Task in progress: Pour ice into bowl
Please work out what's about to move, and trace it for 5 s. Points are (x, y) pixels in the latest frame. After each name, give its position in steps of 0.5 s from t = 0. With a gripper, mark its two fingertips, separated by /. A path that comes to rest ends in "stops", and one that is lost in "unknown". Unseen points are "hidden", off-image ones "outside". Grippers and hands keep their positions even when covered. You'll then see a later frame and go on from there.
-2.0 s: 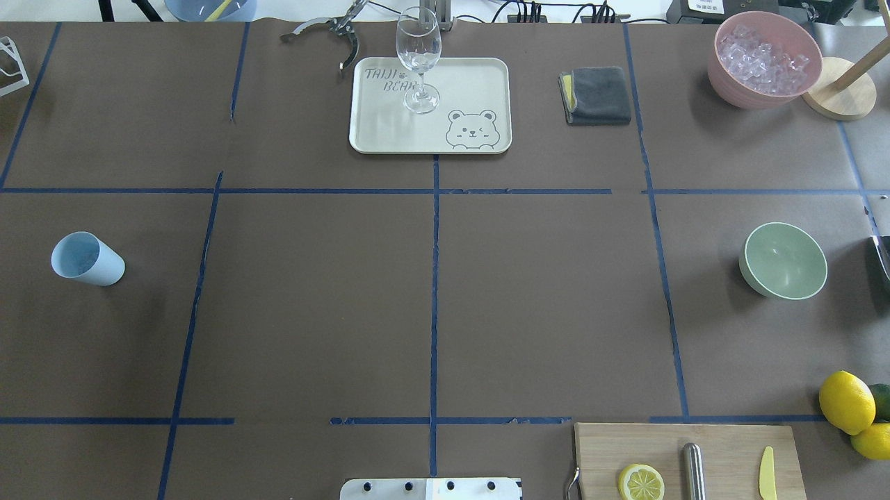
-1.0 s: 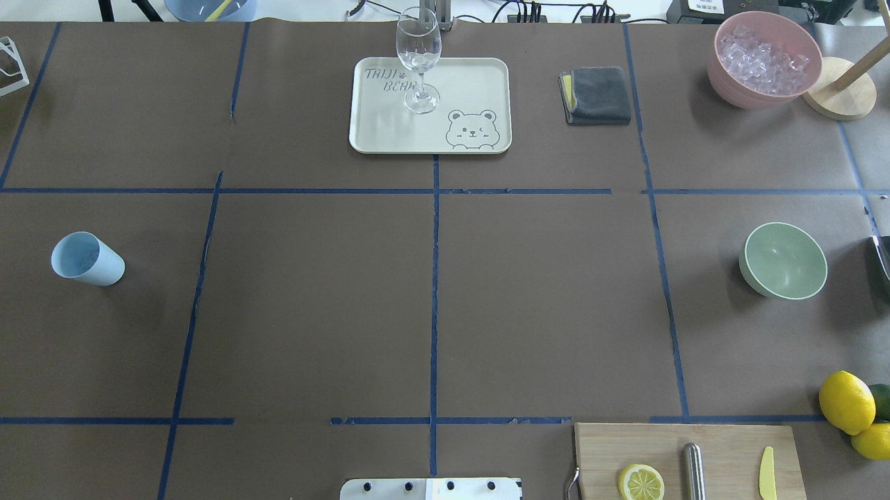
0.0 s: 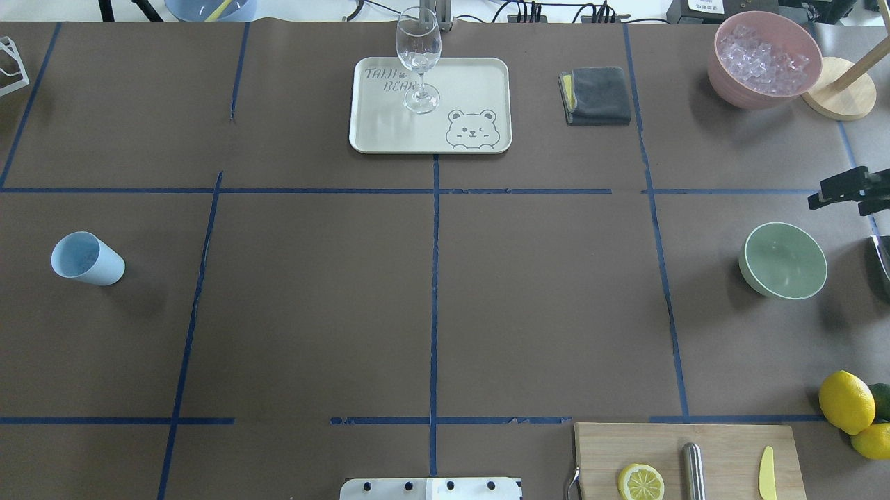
green bowl: (783, 261) (783, 261) (783, 261) (774, 263) (727, 238) (613, 211) (448, 227) (364, 236) (332, 252) (330, 263) (330, 272)
robot's left gripper: outside outside outside outside outside/(24, 209) outside/(27, 249) (21, 284)/(80, 281) (58, 273)/(114, 270) (58, 271)/(115, 269) (69, 273)/(124, 271) (60, 262)/(114, 259)
robot's right gripper: (814, 203)/(861, 208) (792, 244)/(838, 249) (795, 258)/(836, 262) (802, 267)/(806, 267) (766, 252)/(768, 253) (641, 221)/(643, 222) (484, 240)/(487, 241) (402, 247)/(404, 248) (371, 259)/(374, 259) (361, 274)/(370, 276) (342, 267)/(385, 275)

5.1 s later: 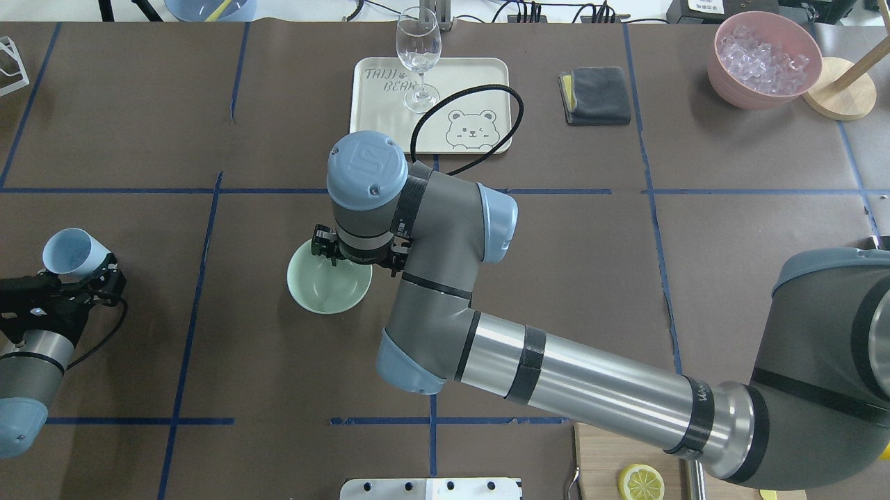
light blue cup: (79, 257) (107, 240) (125, 224) (159, 227) (194, 229) (213, 233) (231, 232) (242, 232) stops
clear ice cubes: hidden hidden hidden hidden (204, 236) (209, 238) hidden hidden hidden (332, 275) (328, 282)
robot's left gripper: (62, 259)/(114, 256) (96, 243)/(135, 240) (126, 222)/(167, 223) (167, 208)/(210, 214) (178, 217)/(224, 229) (188, 219)/(231, 237) (207, 211)/(234, 232) (234, 211)/(245, 232) stops
robot's right gripper: (341, 262)/(389, 271) (383, 220)/(438, 233) (458, 240)/(511, 250) (484, 252)/(534, 260) (483, 254)/(534, 262) (481, 254)/(532, 263) (480, 254)/(531, 263) (478, 254)/(529, 262) stops

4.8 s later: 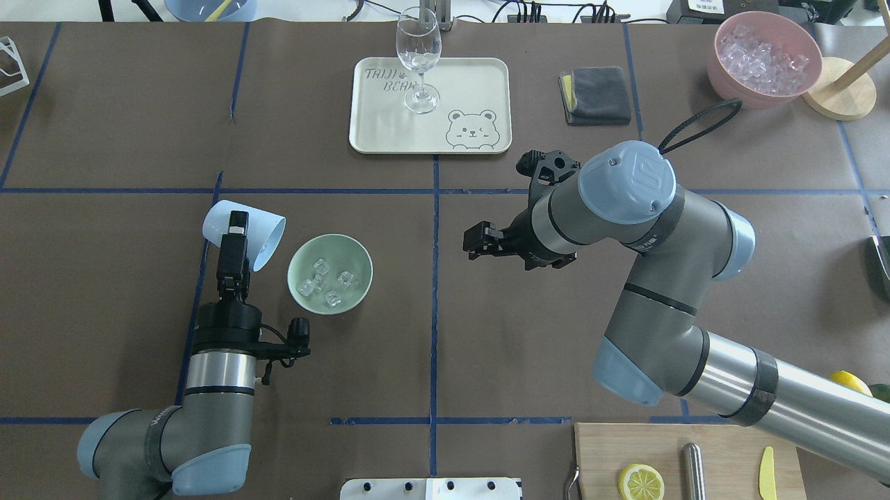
light blue cup: (246, 233) (243, 232) (235, 228) (233, 225) (243, 228) (252, 231) (248, 232) (186, 224) (96, 227) (44, 233) (31, 230)
robot's left gripper: (239, 213)/(240, 232) (238, 213)/(237, 231) (233, 209)/(226, 225) (230, 207)/(223, 223) (227, 207)/(227, 225) (248, 210)/(250, 233) (245, 210)/(255, 240) (175, 200)/(206, 235) (64, 211)/(109, 240) (31, 230)/(77, 246) outside/(47, 224)
robot's right gripper: (472, 254)/(523, 263) (472, 254)/(523, 263) (469, 254)/(520, 264) (467, 254)/(519, 265) (466, 257)/(517, 267) (460, 257)/(512, 268) (457, 259)/(509, 269) (438, 267)/(491, 277) (423, 276)/(476, 286) (412, 283)/(466, 293) (405, 282)/(459, 293)

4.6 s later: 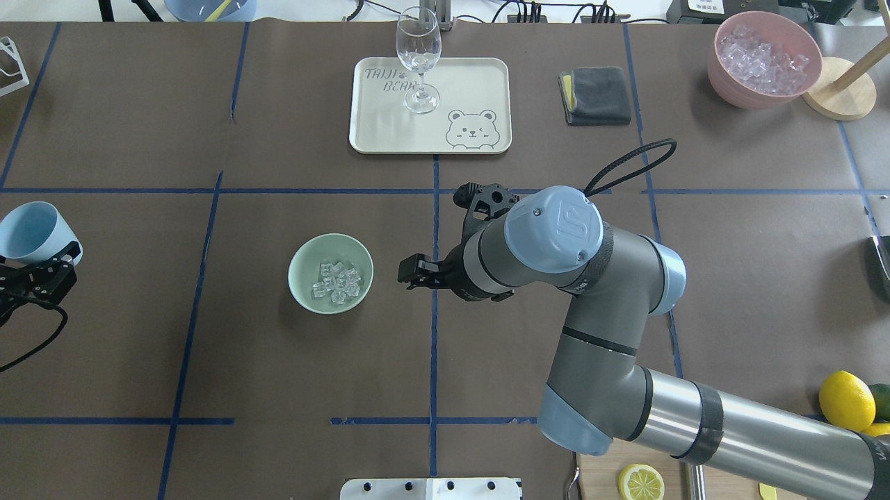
green bowl: (330, 274) (330, 274) (330, 274) (329, 274) (319, 273) (314, 259) (327, 238) (341, 230) (355, 229) (370, 230) (399, 232)
light blue cup: (39, 235) (28, 228) (18, 221) (10, 216) (21, 221) (50, 240) (72, 255) (75, 265) (73, 270) stops
clear ice cubes: (337, 282) (337, 282) (337, 282) (336, 282) (327, 282) (319, 266) (330, 247) (344, 239) (358, 237) (373, 237) (400, 240)
robot's left gripper: (28, 232)/(73, 243) outside/(39, 217) outside/(32, 209) outside/(37, 211) outside/(47, 215) (39, 237)/(82, 238) (66, 256)/(108, 257) (60, 259)/(105, 258) (42, 262)/(101, 262) (38, 256)/(97, 255) (17, 239)/(82, 240)
robot's right gripper: (410, 283)/(464, 294) (399, 281)/(454, 291) (344, 257)/(398, 268) (334, 267)/(383, 276) (346, 276)/(370, 280) (353, 268)/(355, 268) (365, 244)/(367, 245) (385, 241)/(387, 242) (396, 240)/(399, 241) (413, 240)/(415, 240) (455, 242)/(457, 243)

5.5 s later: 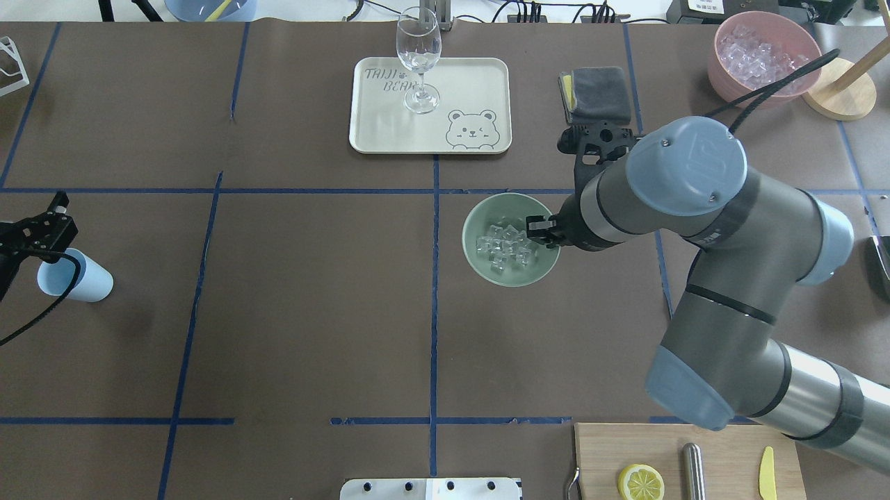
green bowl: (510, 239) (604, 229) (705, 228) (759, 234) (771, 244) (779, 254) (786, 264) stops
clear ice cubes: (508, 247) (594, 239) (691, 240) (742, 245) (755, 253) (763, 262) (771, 271) stops
robot's left gripper: outside/(60, 194) outside/(59, 144) outside/(43, 81) outside outside outside outside outside outside outside outside
robot's right gripper: (549, 241)/(552, 241) (640, 228)/(643, 227) (749, 223)/(751, 223) (790, 226)/(793, 225) (811, 250)/(814, 249) (798, 263)/(826, 258) (854, 246)/outside outside outside outside outside

